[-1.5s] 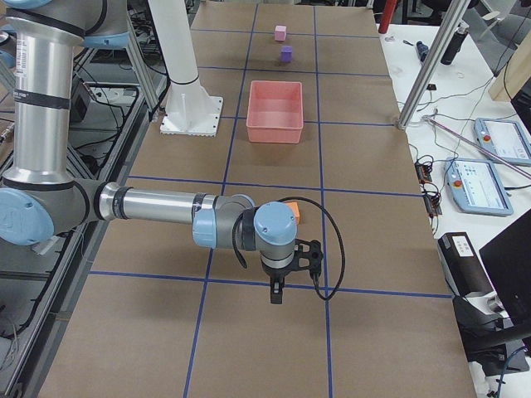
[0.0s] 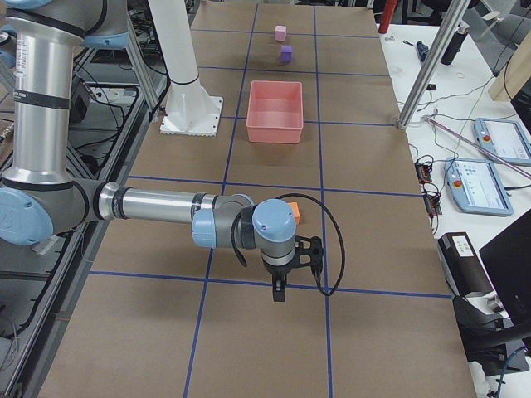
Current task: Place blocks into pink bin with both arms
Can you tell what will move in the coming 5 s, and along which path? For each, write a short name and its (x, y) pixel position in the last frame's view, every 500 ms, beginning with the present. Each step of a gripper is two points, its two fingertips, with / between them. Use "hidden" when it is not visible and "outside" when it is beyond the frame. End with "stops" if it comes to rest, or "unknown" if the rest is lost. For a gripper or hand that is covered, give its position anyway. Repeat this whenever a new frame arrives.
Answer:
pink block: (280, 33) (280, 33) (280, 33) (281, 32) (282, 30) (284, 28) (291, 31) (283, 52) (269, 81) (268, 99) (266, 116)
robot's left gripper: outside (291, 9)/(288, 15) (284, 22)/(281, 28) (281, 27)/(279, 33) (282, 30)/(280, 35) (285, 27)/(283, 30) (295, 21)/(295, 23) (286, 52)/(287, 52) (263, 86)/(264, 88) (260, 90)/(261, 93) (260, 89)/(261, 93)
robot's right gripper: (282, 263)/(281, 294) (280, 263)/(279, 294) (278, 265)/(277, 296) (277, 266)/(276, 297) (277, 266)/(275, 297) (277, 265)/(276, 296) (279, 257)/(278, 288) (288, 234)/(287, 262) (297, 213)/(299, 238) (296, 199)/(298, 221) (292, 199)/(295, 219)

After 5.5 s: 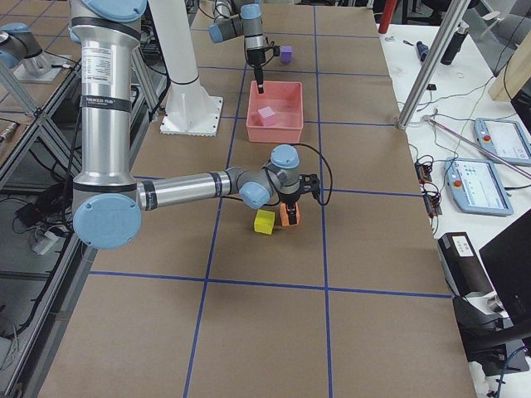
orange block: (290, 214) (290, 214) (294, 199) (301, 175) (305, 150) (295, 119) (289, 109) (286, 114) stops
robot's left gripper: (260, 89)/(261, 93) (260, 89)/(261, 93) (261, 88)/(262, 92) (271, 65)/(269, 70) (285, 41)/(279, 48) (288, 35)/(280, 42) (287, 36)/(280, 42) (285, 36)/(282, 44) (288, 42)/(286, 49) (288, 48)/(286, 55) (288, 53)/(286, 59)
robot's right gripper: (290, 203)/(293, 223) (289, 203)/(292, 222) (289, 205)/(291, 221) (299, 185)/(299, 198) (307, 143)/(304, 156) (301, 110)/(295, 122) (286, 103)/(280, 113) (285, 100)/(277, 114) (292, 105)/(286, 120) (292, 114)/(289, 129) (297, 127)/(297, 144)

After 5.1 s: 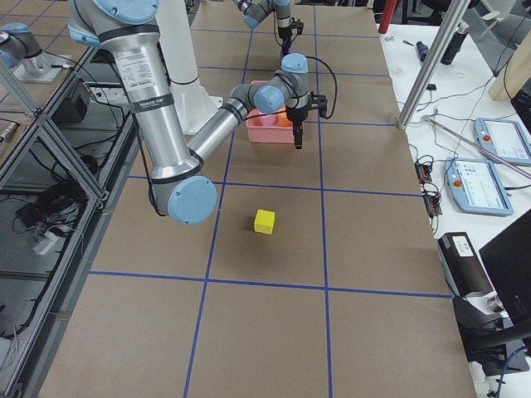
purple block: (286, 54) (284, 49) (280, 70) (276, 94) (277, 100) (278, 100) (278, 100) (278, 100) hidden hidden hidden
yellow block: (265, 221) (265, 221) (265, 221) (265, 221) (265, 221) (265, 221) (265, 220) (265, 219) (272, 196) (282, 163) (292, 130)
robot's left gripper: (288, 54)/(286, 59) (286, 48)/(285, 53) (281, 62)/(281, 66) (274, 79)/(274, 84) (273, 78)/(273, 84) (272, 78)/(272, 84) (271, 79)/(271, 85) (271, 79)/(271, 86) (272, 76)/(272, 83) (279, 55)/(275, 62) (293, 32)/(285, 40)
robot's right gripper: (298, 133)/(299, 149) (295, 158)/(298, 177) (284, 182)/(287, 202) (277, 196)/(277, 216) (282, 202)/(278, 223) (277, 207)/(272, 227) (271, 211)/(266, 231) (268, 210)/(263, 228) (269, 201)/(266, 214) (288, 169)/(284, 182) (295, 127)/(289, 138)

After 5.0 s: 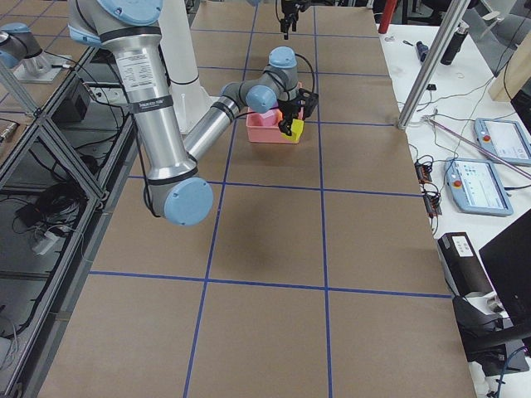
yellow block: (292, 129) (282, 123) (278, 121) stops
robot's left gripper: (293, 32)/(285, 39) (299, 24)/(291, 31) (300, 17)/(294, 26) (303, 4)/(300, 12) outside outside outside stops
robot's right gripper: (295, 127)/(289, 137) (284, 105)/(278, 114) (286, 100)/(276, 114) (300, 112)/(294, 127) (312, 148)/(312, 167) (313, 201)/(319, 225) (285, 248)/(290, 277) (263, 267)/(264, 298) stops

